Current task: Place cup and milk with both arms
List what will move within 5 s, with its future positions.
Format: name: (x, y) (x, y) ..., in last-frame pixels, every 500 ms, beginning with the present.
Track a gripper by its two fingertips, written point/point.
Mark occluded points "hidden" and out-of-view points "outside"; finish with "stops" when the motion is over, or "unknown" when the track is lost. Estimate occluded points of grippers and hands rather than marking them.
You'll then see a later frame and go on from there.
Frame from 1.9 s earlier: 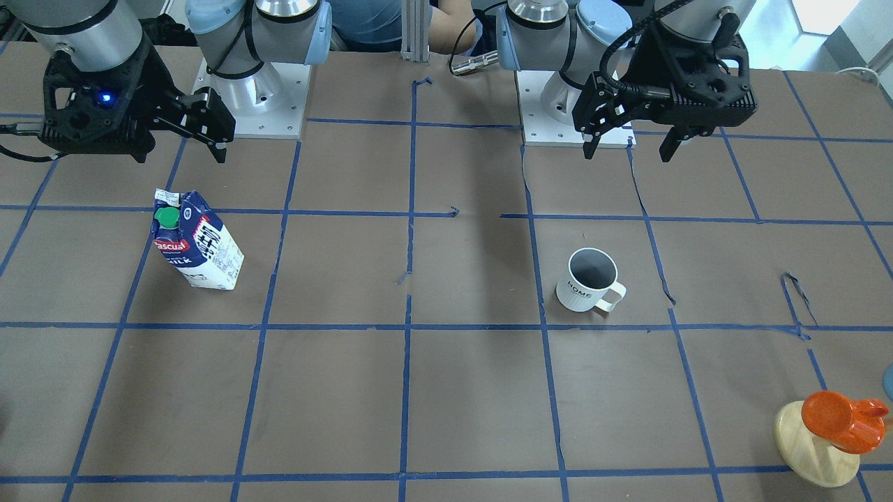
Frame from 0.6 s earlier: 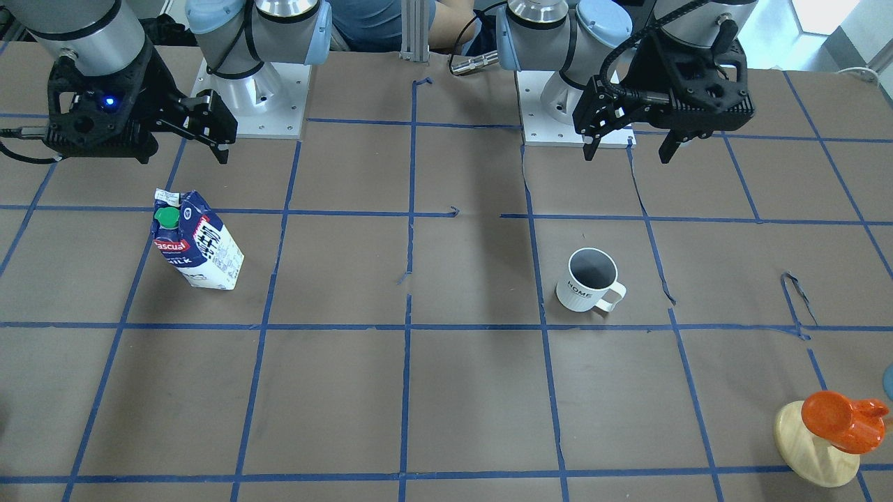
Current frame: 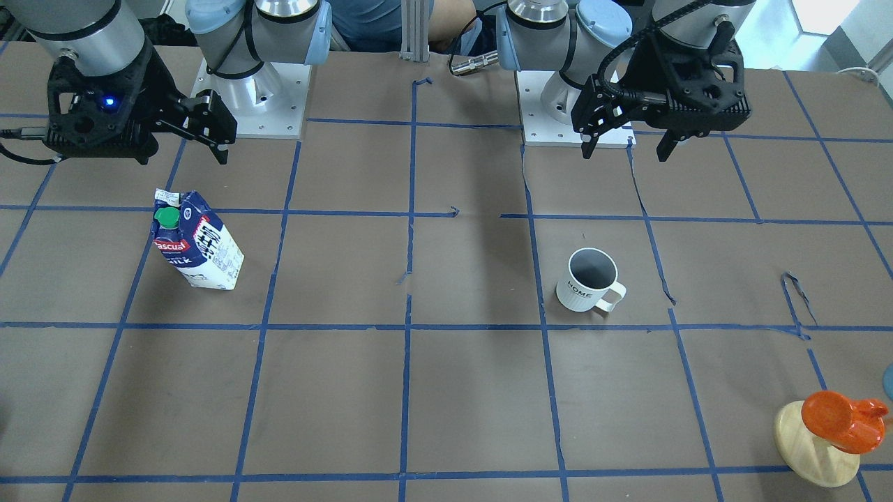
white mug: (590, 280) (590, 280) (590, 280) (590, 280) (590, 280) (591, 281) (593, 284) (587, 286) (554, 278) (460, 244) (416, 234)
robot's left gripper: (657, 156)/(588, 155) (657, 157)/(588, 156) (654, 160)/(585, 158) (621, 194)/(561, 186) (592, 250)/(543, 232) (583, 271)/(544, 254) (569, 273)/(564, 270) (565, 279)/(562, 279) (480, 259)/(478, 258) (404, 226)/(401, 226) (394, 231)/(385, 230)
robot's right gripper: (221, 160)/(148, 160) (219, 160)/(147, 160) (216, 160)/(144, 159) (214, 168)/(145, 166) (188, 180)/(124, 174) (194, 195)/(133, 189) (194, 207)/(136, 202) (191, 211)/(134, 207) (190, 224)/(135, 220) (184, 227)/(146, 224) (180, 228)/(158, 226)

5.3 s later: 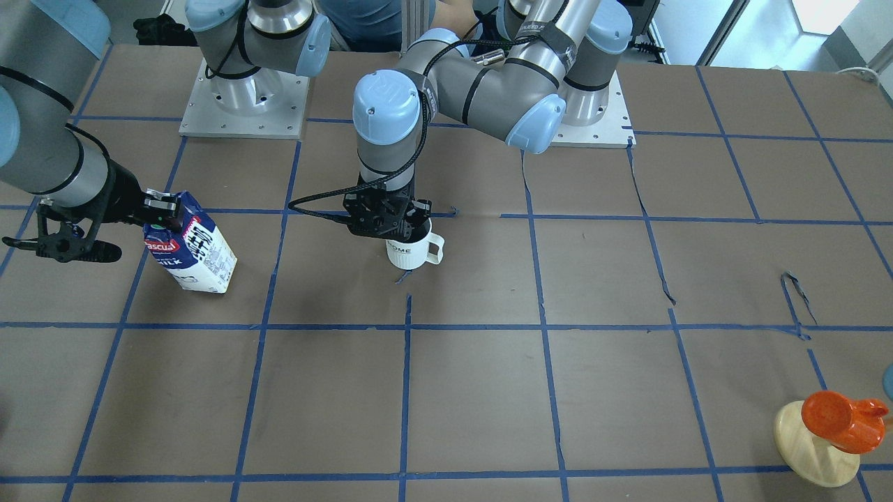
blue and white milk carton: (190, 245) (242, 243) (287, 241) (316, 239) (345, 237) (351, 238) (357, 239) stops
robot's left gripper: (404, 237)/(376, 235) (479, 235)/(420, 233) (618, 200)/(551, 204) (675, 198)/(607, 202) stops
robot's right gripper: (179, 228)/(156, 226) (213, 225)/(190, 223) (291, 215)/(267, 215) (332, 213)/(309, 215) (345, 212)/(322, 214) (351, 213)/(329, 214) (358, 213)/(335, 214) (372, 212)/(321, 212) (349, 211)/(290, 211) (300, 188)/(234, 185) (276, 167)/(207, 164)

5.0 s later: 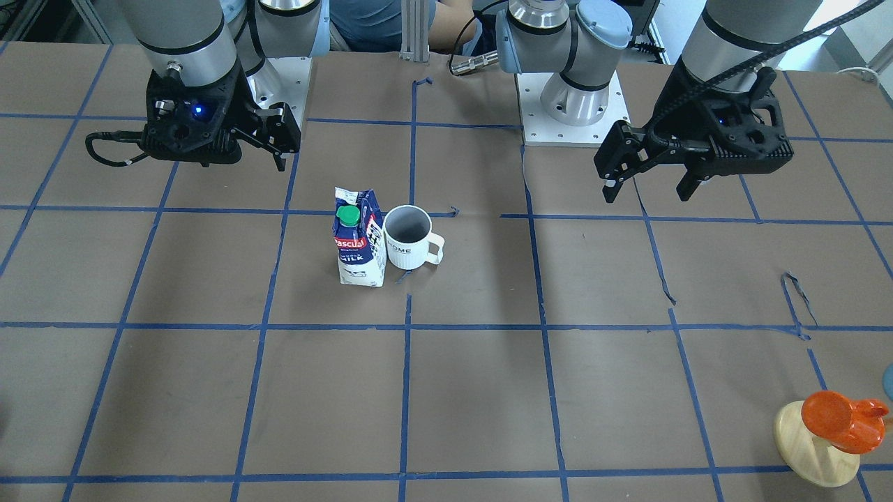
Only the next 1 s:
robot's right gripper: (276, 167)/(207, 164) (229, 167)/(158, 166) (225, 164)/(154, 163)

